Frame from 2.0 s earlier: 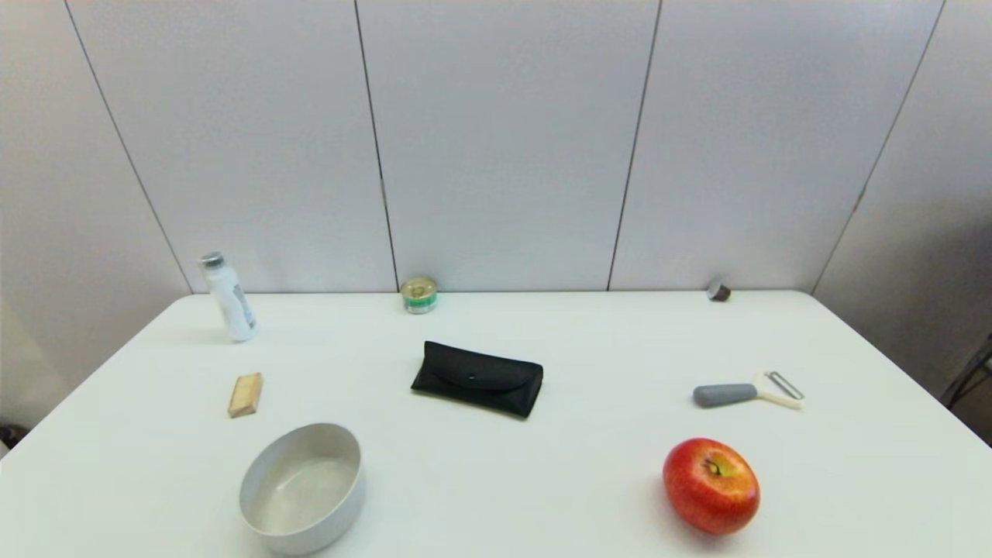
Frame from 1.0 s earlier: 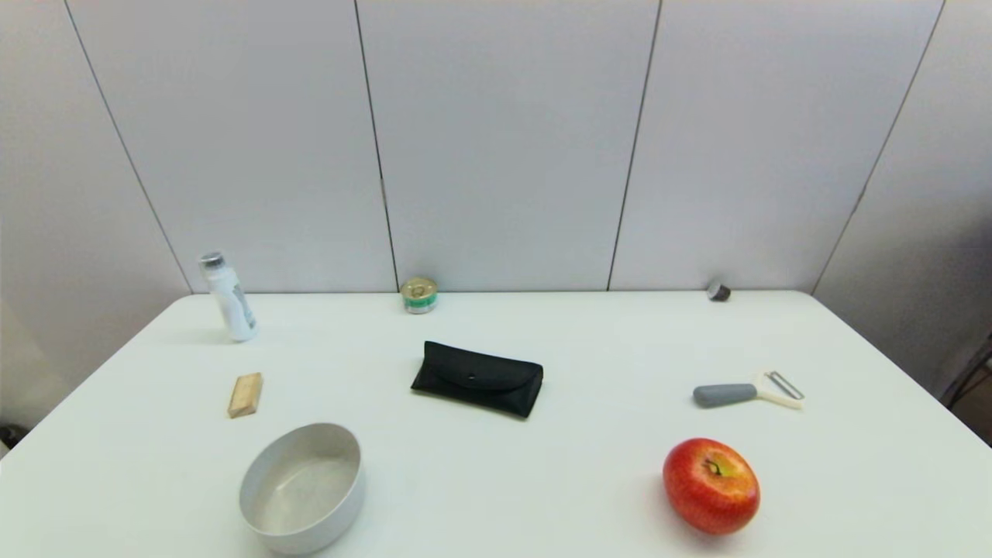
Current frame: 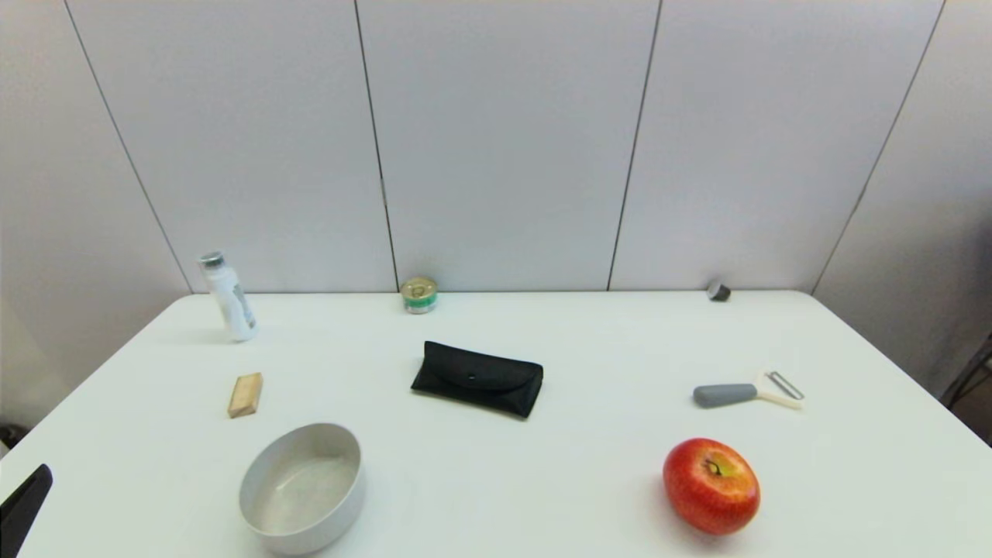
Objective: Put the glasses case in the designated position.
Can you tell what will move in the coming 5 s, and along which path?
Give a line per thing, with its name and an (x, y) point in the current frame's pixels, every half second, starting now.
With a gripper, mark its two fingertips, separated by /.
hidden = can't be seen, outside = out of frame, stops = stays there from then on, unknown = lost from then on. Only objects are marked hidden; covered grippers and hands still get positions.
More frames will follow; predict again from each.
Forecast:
black two-finger gripper: (47, 467)/(0, 426) (71, 451)/(14, 402) (96, 434)/(28, 379) (131, 413)/(56, 354) (205, 372)/(140, 323) (279, 331)/(225, 293) (341, 306)/(297, 275) (353, 318)/(317, 284) (341, 320)/(315, 283) (349, 332)/(335, 287) (367, 352)/(363, 299)

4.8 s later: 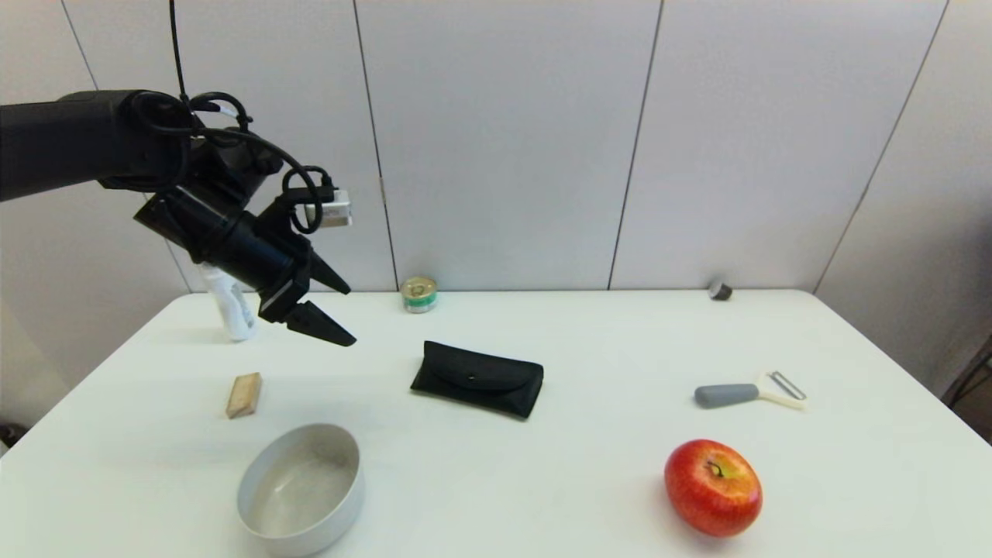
black glasses case: (477, 378) (477, 378) (477, 378) (477, 378) (477, 378) (477, 378) (477, 378) (476, 384) (476, 383) (472, 366) (460, 329)
black two-finger gripper: (355, 343)/(349, 291) (384, 367)/(385, 310) (424, 378)/(425, 320) (439, 386)/(442, 328) (450, 394)/(455, 335) (461, 402)/(467, 343) (467, 410)/(472, 351) (469, 409)/(473, 361) (470, 399)/(472, 370) (467, 376)/(467, 356) (458, 336)/(456, 319)

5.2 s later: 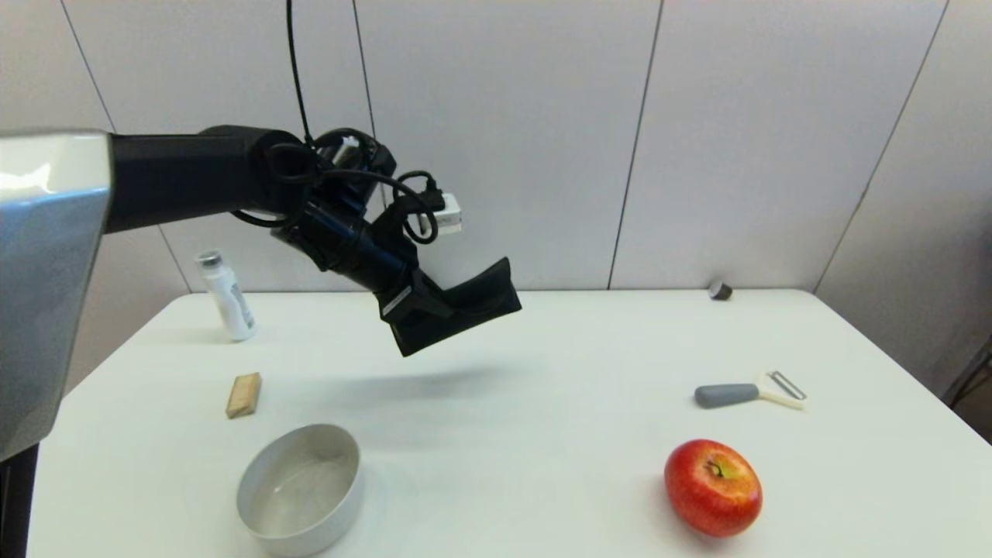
black glasses case: (453, 308) (352, 282) (234, 339) (129, 399) (95, 438) (90, 443) (87, 446) (181, 502) (186, 532) stops
black two-finger gripper: (453, 315)/(449, 299) (365, 278)/(356, 267) (258, 325)/(246, 314) (162, 376)/(148, 365) (129, 410)/(115, 398) (126, 414)/(112, 401) (122, 417)/(109, 403) (138, 415)/(77, 371) (151, 403)/(86, 364) (117, 335)/(58, 315) (22, 229)/(0, 217)

